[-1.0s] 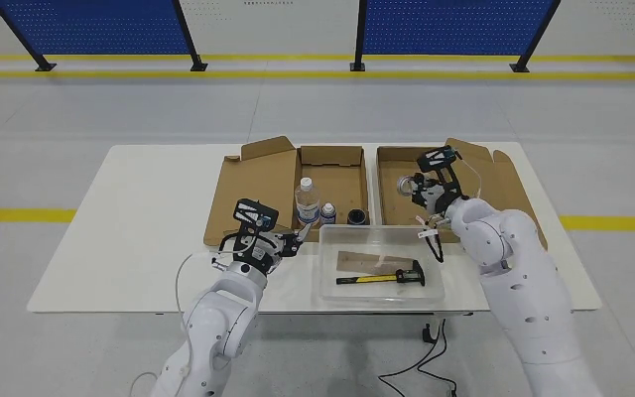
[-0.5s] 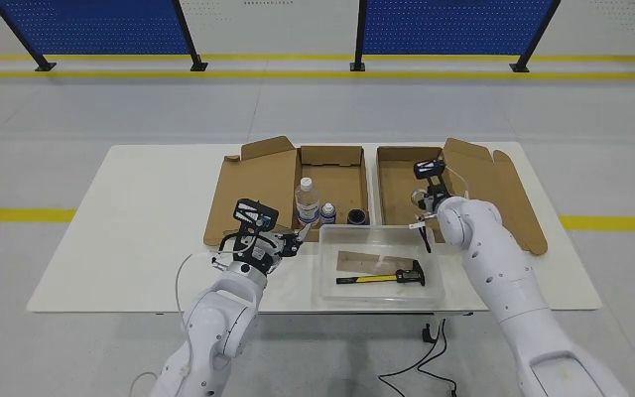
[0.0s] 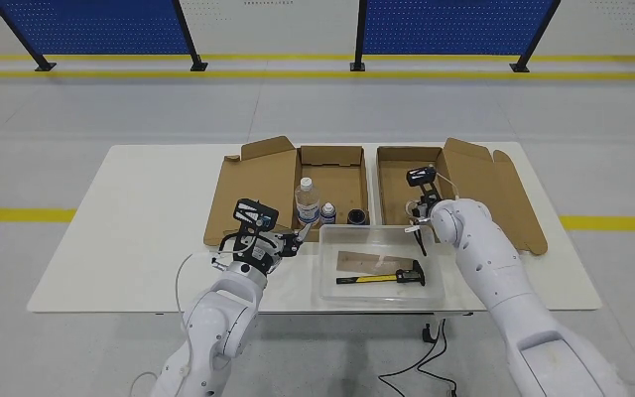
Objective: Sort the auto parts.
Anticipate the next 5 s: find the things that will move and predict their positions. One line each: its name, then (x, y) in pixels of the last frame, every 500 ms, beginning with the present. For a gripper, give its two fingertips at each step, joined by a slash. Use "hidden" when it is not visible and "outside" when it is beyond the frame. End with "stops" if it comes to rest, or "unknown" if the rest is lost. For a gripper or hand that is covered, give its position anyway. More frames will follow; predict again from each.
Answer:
yellow and black hammer: (383, 277) (383, 277) (383, 277) (383, 277) (383, 277) (383, 277) (383, 276) (382, 273) (381, 270) (379, 266) (376, 259)
robot's right gripper: (417, 204)/(424, 203) (410, 207)/(426, 202) (409, 200)/(421, 191) (410, 259)/(424, 236) (399, 281)/(412, 249) (397, 286)/(408, 255) (395, 283)/(402, 260) (393, 283)/(401, 260) (392, 285)/(401, 256) (392, 279)/(398, 262) (389, 273)/(394, 262)

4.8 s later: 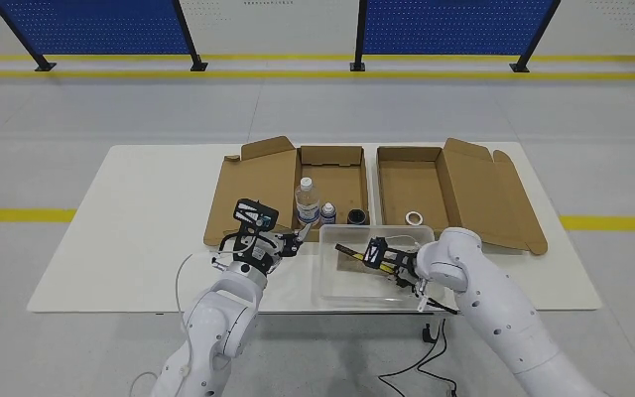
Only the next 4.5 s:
yellow and black hammer: (377, 264) (375, 251) (380, 236) (396, 205) (431, 159) (433, 173) (435, 186) (425, 200) stops
robot's right gripper: (391, 274)/(395, 263) (386, 266)/(392, 257) (384, 256)/(390, 249) (390, 224)/(398, 220) (430, 170)/(441, 169) (433, 185)/(444, 186) (431, 197)/(442, 197) (419, 201)/(450, 200) (429, 161)/(473, 160) (482, 181)/(529, 185)

